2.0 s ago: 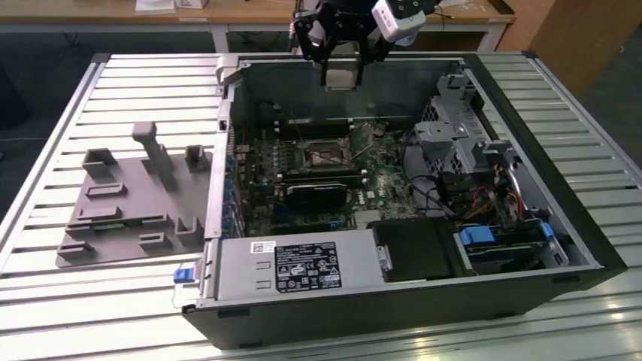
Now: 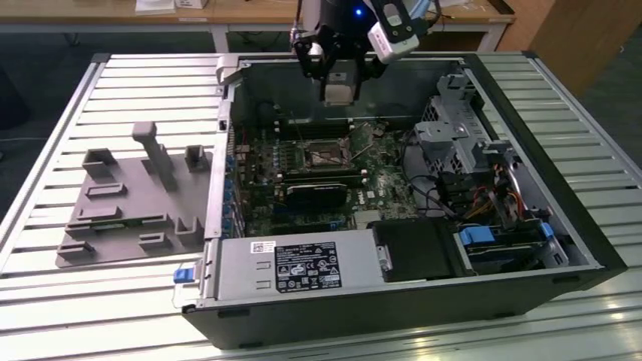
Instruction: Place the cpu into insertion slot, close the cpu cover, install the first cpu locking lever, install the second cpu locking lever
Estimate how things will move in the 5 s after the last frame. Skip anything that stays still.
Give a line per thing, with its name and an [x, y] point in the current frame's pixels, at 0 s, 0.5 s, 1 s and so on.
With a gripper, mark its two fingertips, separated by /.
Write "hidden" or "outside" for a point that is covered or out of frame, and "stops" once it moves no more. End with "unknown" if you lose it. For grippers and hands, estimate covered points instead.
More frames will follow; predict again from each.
silver square CPU: [339, 94] [339, 98] [339, 101] [338, 105] [338, 108] [338, 111] [338, 113] [338, 115] stops
gripper: [352, 101]/[324, 101] [352, 105]/[324, 105] [352, 108]/[324, 106] [352, 111]/[325, 109] [352, 115]/[325, 111] [352, 119]/[326, 113] [352, 122]/[327, 115] [352, 125]/[328, 116] stops

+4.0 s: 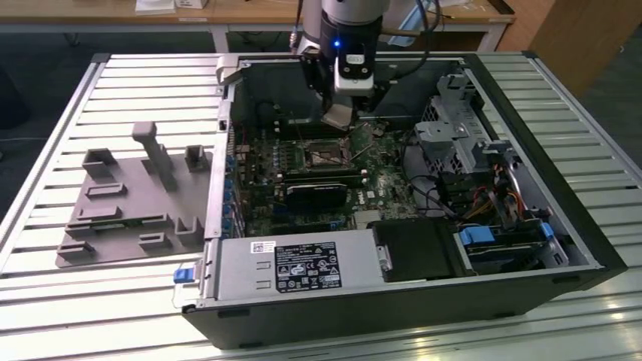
silver square CPU: [338, 116] [339, 118] [339, 119] [339, 120] [340, 122] [340, 123] [340, 125] [340, 126] [341, 128] stops
gripper: [353, 126]/[329, 116] [353, 128]/[330, 116] [352, 129]/[332, 116] [352, 131]/[333, 117] [352, 133]/[334, 118] [351, 135]/[335, 119] [351, 137]/[337, 120] [350, 140]/[338, 122] [349, 142]/[339, 124] [348, 145]/[340, 126] [347, 147]/[342, 129]

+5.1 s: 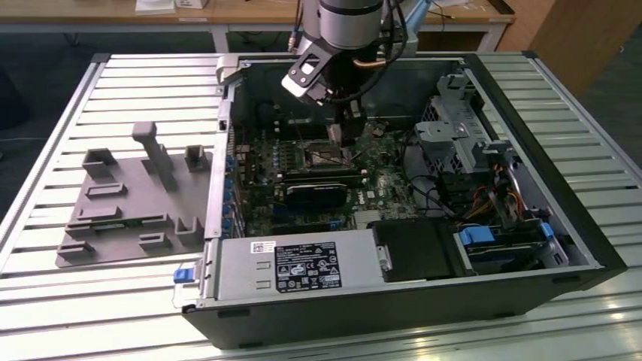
silver square CPU: [342, 133] [341, 136] [340, 139] [339, 141] [337, 143] [335, 145] [333, 147] [331, 148] stops
gripper: [347, 148]/[342, 129] [346, 151]/[341, 133] [345, 154]/[340, 136] [342, 154]/[338, 137] [340, 157]/[336, 139] [339, 159]/[334, 141] [337, 160]/[333, 143] [333, 162]/[329, 145] stops

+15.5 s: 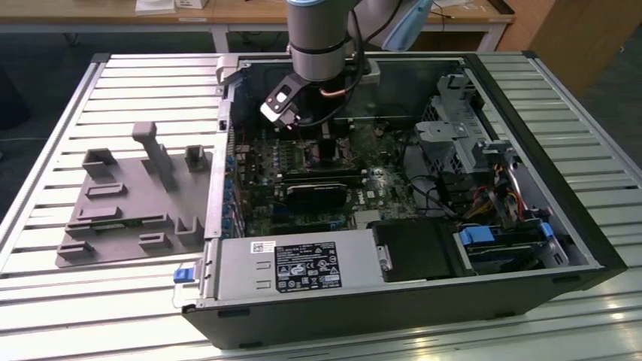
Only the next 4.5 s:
gripper: [326, 166]/[323, 146] [327, 162]/[324, 142] [327, 161]/[324, 141] [326, 160]/[324, 144] [326, 157]/[325, 148] [325, 153]/[325, 152] [325, 152]/[325, 152] [326, 148]/[326, 147] [328, 142]/[328, 142] [329, 137]/[329, 136]

